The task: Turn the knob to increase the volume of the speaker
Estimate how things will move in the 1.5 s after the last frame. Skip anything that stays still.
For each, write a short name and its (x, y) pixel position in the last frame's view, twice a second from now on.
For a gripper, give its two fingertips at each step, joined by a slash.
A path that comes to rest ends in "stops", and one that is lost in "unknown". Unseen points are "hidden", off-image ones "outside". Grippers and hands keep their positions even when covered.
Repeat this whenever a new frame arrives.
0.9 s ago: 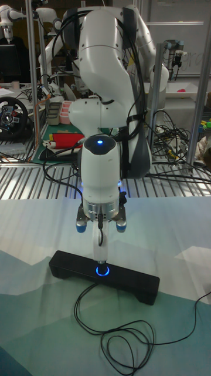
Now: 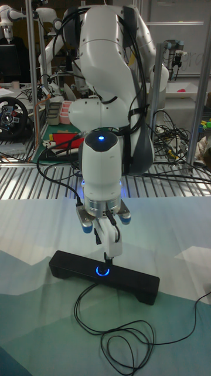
robot gripper: (109, 267)/(99, 244) (112, 262)/(96, 241) (115, 257)/(93, 238) (116, 254)/(91, 237)

